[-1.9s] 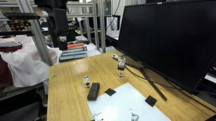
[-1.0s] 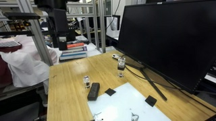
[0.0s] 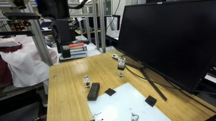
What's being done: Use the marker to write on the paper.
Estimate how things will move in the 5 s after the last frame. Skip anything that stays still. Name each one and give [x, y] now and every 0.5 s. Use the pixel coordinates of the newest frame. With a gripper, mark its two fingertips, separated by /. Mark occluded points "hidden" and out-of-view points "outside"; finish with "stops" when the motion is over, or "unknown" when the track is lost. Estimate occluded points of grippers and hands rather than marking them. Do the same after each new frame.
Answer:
gripper: [69, 57]/[62, 53] [69, 57]/[62, 53] [69, 76]/[65, 67] [60, 90]/[61, 78] [64, 96]/[64, 82] [78, 108]/[77, 92] [80, 109]/[78, 93] [86, 112]/[83, 96] outside/[90, 104] outside/[94, 108] outside/[95, 110]

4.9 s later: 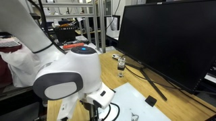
black and white marker: [90, 120] [90, 120] [90, 120] [90, 120] [90, 120] [85, 119] [78, 114] [69, 104] [74, 103] [77, 103] [84, 102]
gripper: outside/[95, 109] outside/[94, 111] outside/[95, 112] outside/[97, 116] [98, 120]/[97, 117] [95, 120]/[94, 117] [87, 115]/[86, 111] [76, 107]/[76, 103] [82, 107]/[82, 103] [85, 108]/[85, 103] [89, 108]/[89, 103]

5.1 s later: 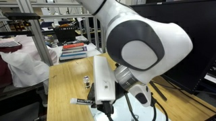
black and white marker: [86, 102] [96, 104] [109, 110] [118, 114] [117, 115] [114, 116] [110, 116] [114, 112] [122, 107] [118, 112] [117, 113]
gripper: [94, 107]/[93, 103] [101, 109]/[100, 105] [111, 115]/[110, 111] [122, 119]/[121, 115] [122, 119]/[121, 115] [119, 120]/[118, 116] [113, 120]/[112, 116] [120, 118]/[119, 115] [127, 110]/[125, 107] [122, 116]/[121, 112] [121, 117]/[120, 113]

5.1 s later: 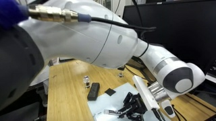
black and white marker: [116, 113] [115, 114] [116, 114] [114, 116] [114, 118] [112, 118] [109, 113] [111, 105] [117, 94] [113, 90] [109, 100]
gripper: [121, 117]/[120, 113] [119, 119]/[118, 115] [120, 118]/[119, 114] [119, 120]/[118, 116] outside/[118, 118] outside/[117, 120] [112, 117]/[112, 113] [112, 113]/[111, 109] [122, 95]/[121, 92] [118, 92]/[116, 89] [112, 103]/[111, 100]

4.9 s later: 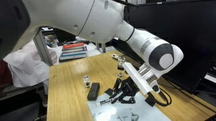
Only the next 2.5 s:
black and white marker: [109, 100] [107, 100] [102, 102] [96, 102] [87, 103] [79, 105]
gripper: [113, 103]/[111, 100] [111, 102]/[110, 99] [105, 104]/[103, 101] [101, 102]/[99, 100] [90, 103]/[88, 101] [89, 105]/[84, 96]

